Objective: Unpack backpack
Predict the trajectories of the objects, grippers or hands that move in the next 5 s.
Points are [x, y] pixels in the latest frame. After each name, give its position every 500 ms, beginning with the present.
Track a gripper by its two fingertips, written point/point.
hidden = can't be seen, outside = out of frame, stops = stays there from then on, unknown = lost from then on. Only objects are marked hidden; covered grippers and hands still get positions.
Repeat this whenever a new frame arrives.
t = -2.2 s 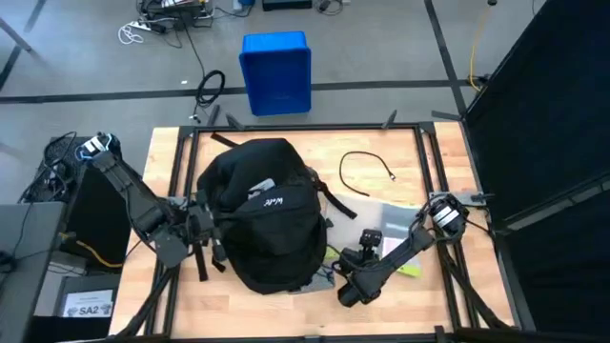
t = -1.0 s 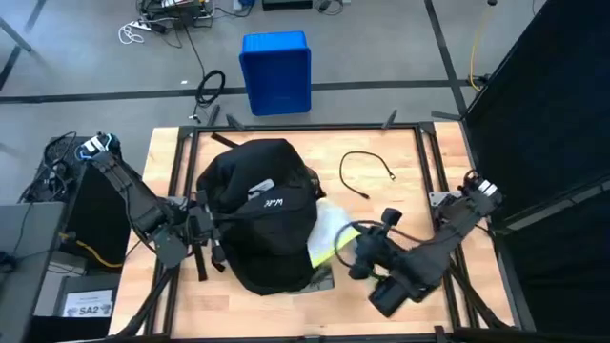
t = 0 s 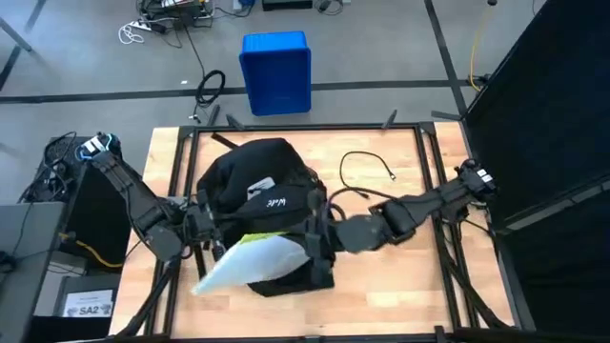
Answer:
black backpack: [266, 215] [266, 215] [264, 215] [263, 215] [262, 214] [260, 212] [254, 201] [254, 208] [255, 215] stops
translucent pouch with yellow zipper: [257, 260] [269, 252] [277, 247] [281, 248] [281, 239] [280, 227] [288, 212] [292, 210] [292, 217] stops
left gripper: [243, 216]/[243, 220] [244, 218]/[244, 222] [244, 220]/[244, 224] [245, 220]/[245, 224] [245, 221]/[245, 225] [246, 223]/[246, 227] [246, 235]/[246, 239] [244, 229]/[244, 233] stops
right gripper: [282, 237]/[282, 233] [277, 228]/[277, 224] [280, 216]/[280, 209] [296, 220]/[297, 203] [289, 225]/[291, 207] [275, 229]/[277, 214] [270, 213]/[271, 202] [267, 212]/[268, 200] [270, 223]/[272, 209] [289, 233]/[296, 213] [304, 198]/[313, 188]

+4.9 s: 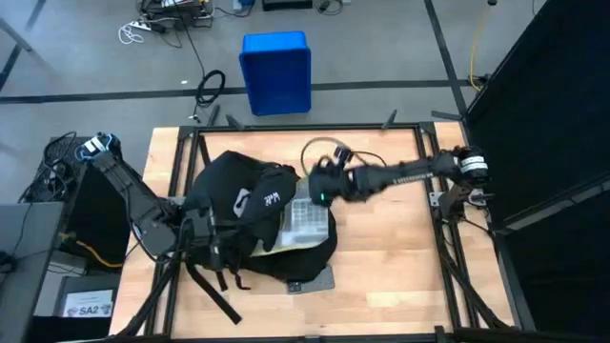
translucent pouch with yellow zipper: [292, 219] [284, 231] [280, 243] [281, 239] [284, 235] [285, 233] [286, 231] stops
right gripper: [306, 195]/[315, 185] [297, 208]/[301, 202] [288, 221]/[290, 215] [285, 225]/[287, 214] [286, 231]/[290, 212] [291, 218]/[297, 202] [300, 212]/[306, 197] [312, 208]/[315, 196] [321, 207]/[323, 194] [317, 232]/[321, 215] [336, 248]/[348, 235]

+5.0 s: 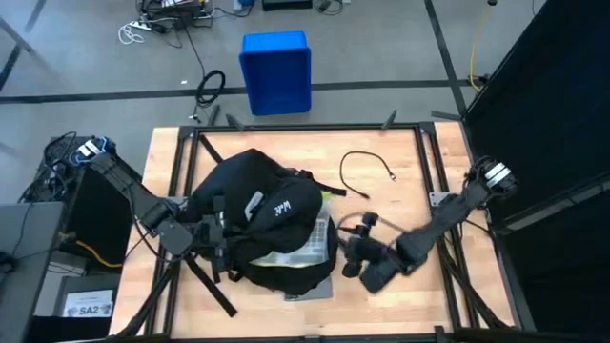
black backpack: [261, 222] [260, 220] [258, 219] [257, 218] [256, 217] [267, 219] [282, 222] [277, 220] stops
translucent pouch with yellow zipper: [290, 231] [289, 230] [288, 229] [288, 227] [287, 226] [291, 236] [296, 248] [293, 244] stops
gray smartphone: [308, 287] [308, 287] [308, 287] [308, 287] [308, 287] [302, 293] [295, 300] stops
left gripper: [255, 233]/[255, 237] [255, 233]/[255, 237] [255, 233]/[255, 237] [255, 233]/[255, 237] [255, 233]/[255, 237] [253, 230]/[253, 234] [250, 227]/[250, 231] [246, 212]/[248, 219] [241, 198]/[248, 221] [250, 266]/[259, 295] [252, 282]/[263, 308]
right gripper: [336, 248]/[348, 235] [317, 257]/[330, 244] [311, 247]/[322, 236] [309, 233]/[318, 224] [307, 218]/[314, 211] [317, 219]/[322, 213] [329, 223]/[333, 219] [326, 215]/[330, 212] stops

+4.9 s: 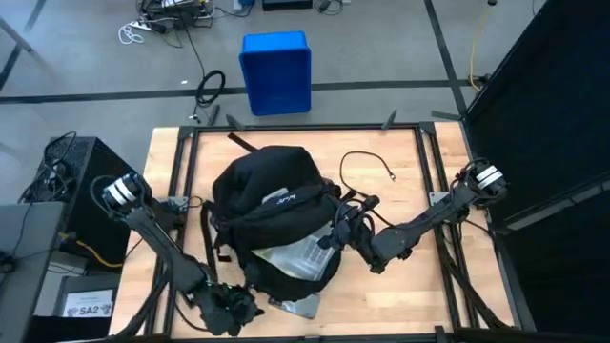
black backpack: [276, 220] [275, 220] [273, 221] [274, 217] [279, 207] [275, 201] [271, 196] [269, 195] [269, 202] [269, 208] [270, 210]
translucent pouch with yellow zipper: [293, 243] [292, 239] [291, 234] [291, 223] [292, 205] [288, 200] [284, 195] [284, 197] [289, 207] [294, 218] [294, 224]
left gripper: [253, 283]/[264, 312] [251, 276]/[260, 295] [250, 269]/[256, 279] [244, 258]/[246, 262] [232, 242]/[232, 246] [232, 228]/[232, 232] [232, 213]/[232, 217] [237, 214]/[237, 218] [250, 238]/[250, 241] [259, 252]/[258, 261] [258, 220]/[262, 240]
right gripper: [326, 215]/[330, 212] [327, 202]/[330, 198] [328, 189]/[331, 185] [335, 175]/[338, 172] [345, 164]/[348, 160] [333, 163]/[335, 159] [321, 162]/[322, 158] [314, 164]/[315, 160] [315, 171]/[316, 168] [316, 178]/[317, 175] [317, 184]/[318, 180]

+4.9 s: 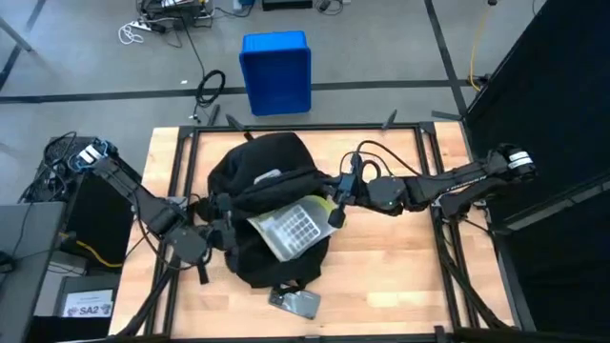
black backpack: [270, 210] [270, 210] [271, 210] [272, 209] [273, 208] [277, 206] [278, 197] [279, 191] stops
translucent pouch with yellow zipper: [294, 224] [294, 224] [294, 225] [293, 224] [293, 224] [299, 218] [303, 209] [307, 202] [306, 201] [305, 201] hidden
left gripper: [257, 225]/[260, 247] [260, 199]/[268, 214] [274, 191]/[277, 195] [277, 185]/[279, 189] [279, 181]/[281, 185] [274, 185]/[275, 189] [273, 214]/[274, 218] [273, 238]/[274, 242] [273, 240]/[274, 244] stops
right gripper: [317, 184]/[318, 180] [317, 184]/[318, 180] [317, 185]/[318, 181] [309, 204]/[311, 200] [300, 217]/[302, 212] [287, 201]/[289, 196] [296, 232]/[298, 223] [306, 251]/[308, 240] [323, 225]/[324, 213] [338, 203]/[338, 191] [344, 192]/[344, 186]

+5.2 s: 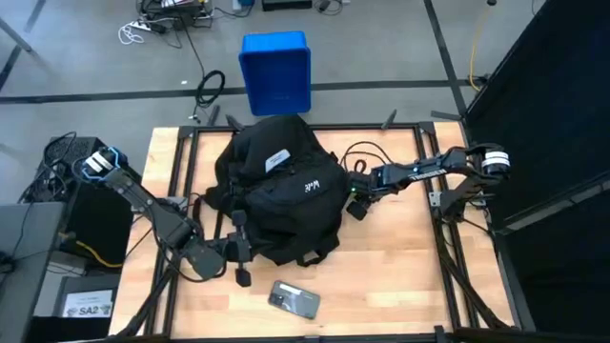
black USB cable: [363, 170] [359, 155] [341, 173] [314, 229] [314, 229] [314, 230] [305, 231] [297, 232] [298, 233] stops
left gripper: [274, 243]/[274, 247] [274, 243]/[274, 247] [274, 239]/[275, 248] [276, 228]/[280, 249] [285, 215]/[286, 237] [295, 202]/[292, 225] [304, 198]/[301, 222] [310, 198]/[308, 221] [308, 203]/[306, 223] [305, 207]/[304, 224] [304, 212]/[302, 224]
right gripper: [346, 188]/[347, 184] [342, 181]/[343, 177] [335, 204]/[335, 200] [321, 258]/[320, 254] [321, 260]/[320, 256] [320, 262]/[319, 258] [312, 261]/[311, 257] [304, 260]/[303, 256] stops

